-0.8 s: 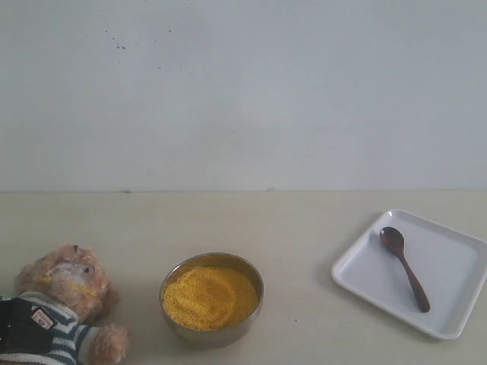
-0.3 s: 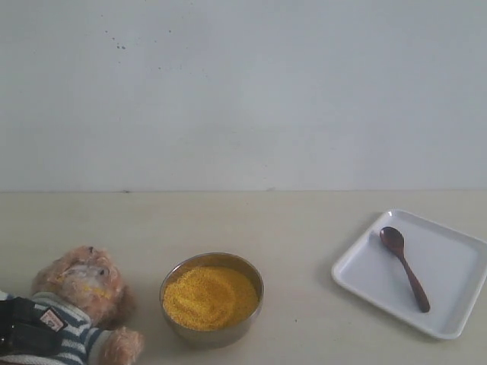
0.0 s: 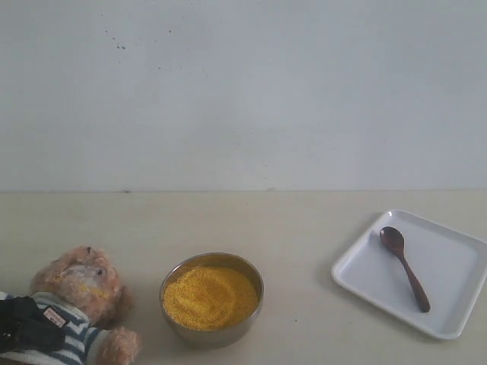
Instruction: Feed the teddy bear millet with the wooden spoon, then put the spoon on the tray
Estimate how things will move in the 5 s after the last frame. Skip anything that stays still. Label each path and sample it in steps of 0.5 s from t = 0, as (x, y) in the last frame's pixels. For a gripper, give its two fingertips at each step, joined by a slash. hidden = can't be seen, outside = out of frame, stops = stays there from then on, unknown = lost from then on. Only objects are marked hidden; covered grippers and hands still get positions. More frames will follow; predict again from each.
black gripper: (65, 340)/(37, 306) (66, 329)/(37, 301) (28, 314)/(11, 298) outside outside outside outside outside outside outside outside

